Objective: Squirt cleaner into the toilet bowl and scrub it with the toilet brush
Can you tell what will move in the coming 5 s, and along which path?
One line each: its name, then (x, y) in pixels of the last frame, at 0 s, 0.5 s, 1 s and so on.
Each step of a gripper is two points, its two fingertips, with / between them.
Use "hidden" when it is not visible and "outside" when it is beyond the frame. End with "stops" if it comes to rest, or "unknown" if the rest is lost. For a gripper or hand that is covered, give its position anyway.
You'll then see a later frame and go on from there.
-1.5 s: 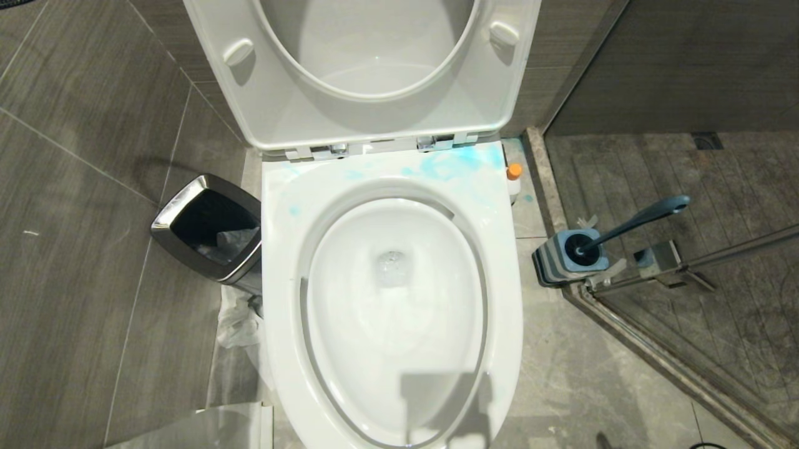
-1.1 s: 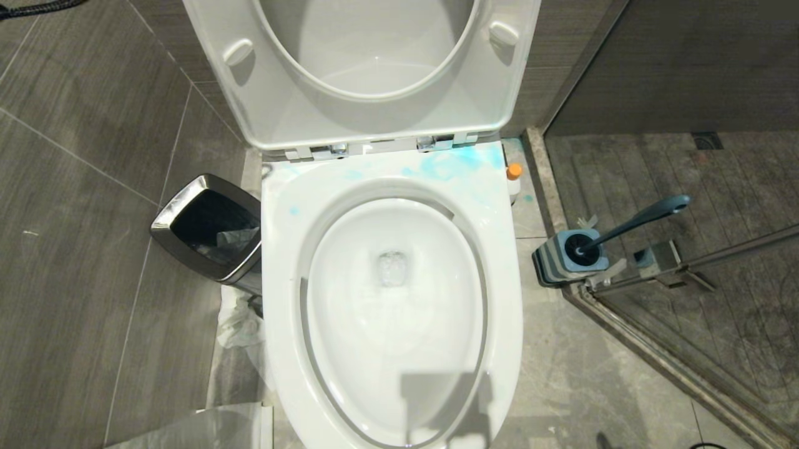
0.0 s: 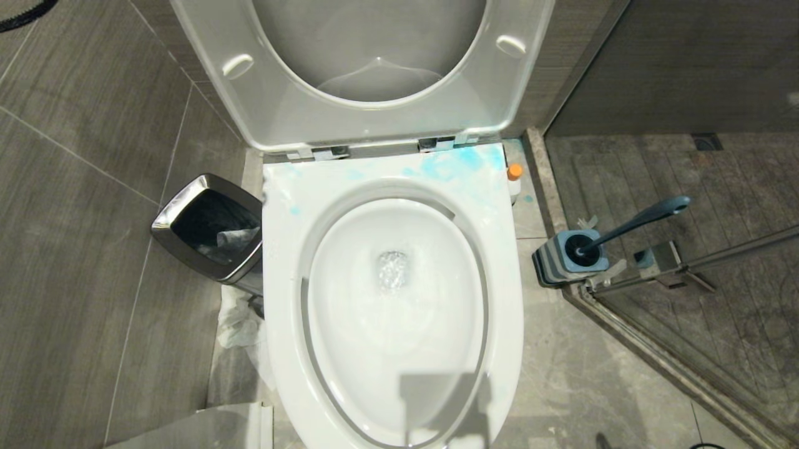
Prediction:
white toilet lid: (368, 54) (367, 58) (367, 59) (367, 59) (370, 67) (373, 75) stops
white toilet seat: (366, 75) (363, 75) (362, 75) (362, 75) (366, 82) (371, 88) (372, 90) (372, 90) (372, 90) (373, 90) (377, 94)
robot's left gripper: outside outside (30, 32)/(29, 29) (48, 140)/(48, 139) (76, 156)/(77, 156) (82, 132)/(83, 131) outside outside outside outside outside

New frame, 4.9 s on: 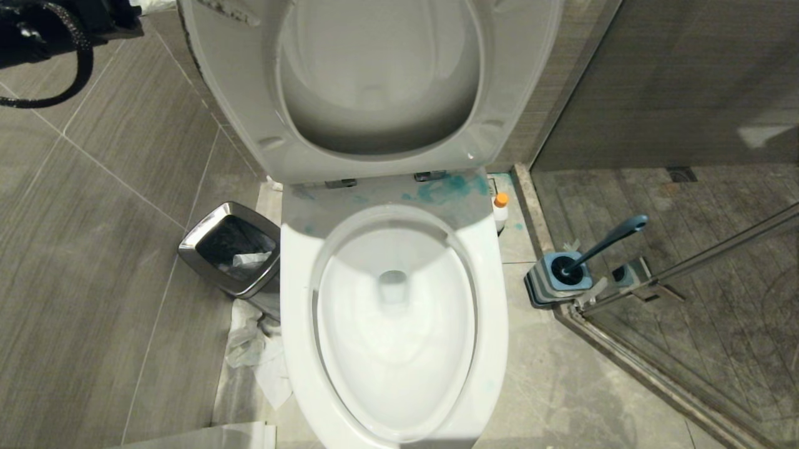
white toilet lid: (375, 77) (384, 77) (391, 159) (393, 201) (395, 215) (400, 263) (402, 304) (400, 302) stops
white toilet seat: (375, 91) (384, 104) (391, 200) (395, 250) (397, 266) (400, 286) (402, 309) (400, 307) stops
robot's left gripper: outside (219, 87)/(219, 87) (200, 198)/(199, 198) (178, 147)/(178, 146) (227, 163)/(228, 163) (281, 223)/(282, 223) (308, 267)/(309, 267) (314, 268)/(315, 268) (318, 281)/(319, 281) (319, 277)/(320, 276) (268, 205)/(270, 205)

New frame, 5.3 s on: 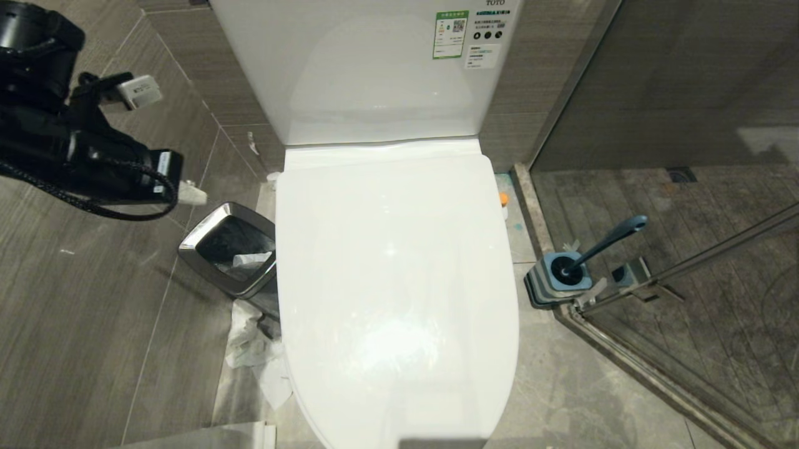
robot's left gripper: (200, 195)/(202, 195) (64, 58)/(66, 58) outside outside outside outside outside outside stops

